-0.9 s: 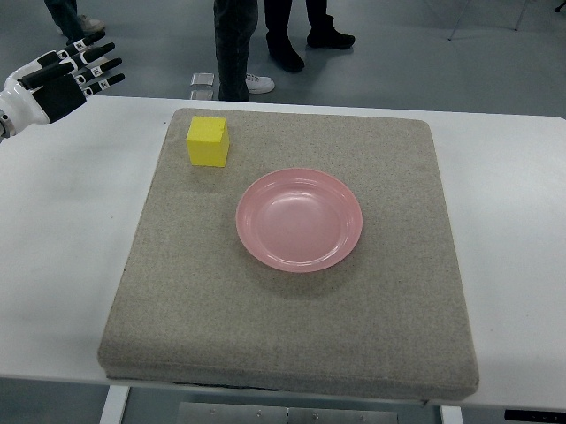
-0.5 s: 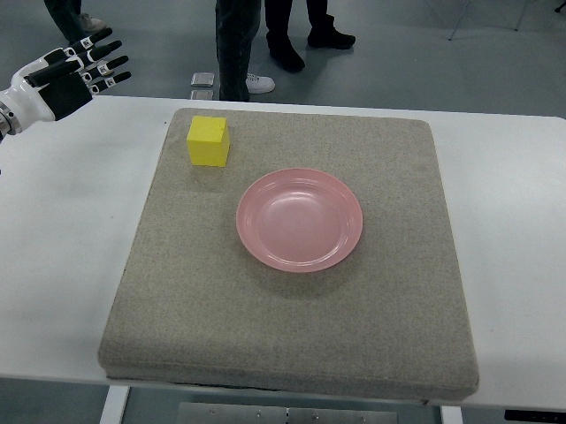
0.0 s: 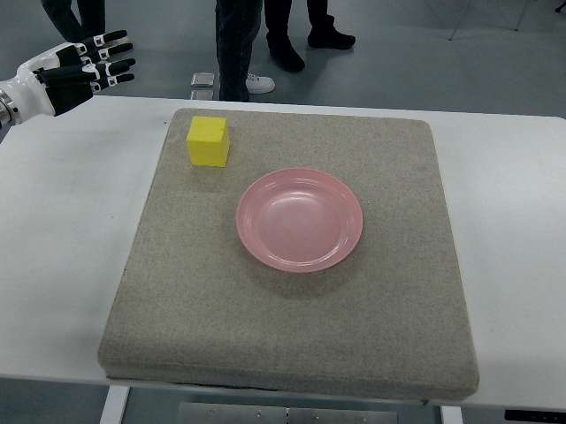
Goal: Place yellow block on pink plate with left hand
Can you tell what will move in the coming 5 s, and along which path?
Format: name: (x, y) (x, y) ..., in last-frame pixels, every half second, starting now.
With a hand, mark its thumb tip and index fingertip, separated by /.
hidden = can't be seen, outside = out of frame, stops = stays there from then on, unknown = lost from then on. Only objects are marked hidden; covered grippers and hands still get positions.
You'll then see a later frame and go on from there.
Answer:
yellow block: (208, 141) (208, 141) (208, 141) (208, 141) (208, 143) (207, 139) (215, 123) (250, 186) (285, 208) (301, 206) (302, 204)
black and white robot hand: (128, 67)/(126, 33) (146, 120)/(154, 67) (177, 140)/(198, 85) (205, 156)/(229, 102) (201, 167)/(225, 117) (206, 159)/(221, 112) (212, 144)/(232, 94) (240, 205)/(275, 162) (274, 228)/(311, 187) (288, 226)/(336, 179) (261, 173)/(301, 118)

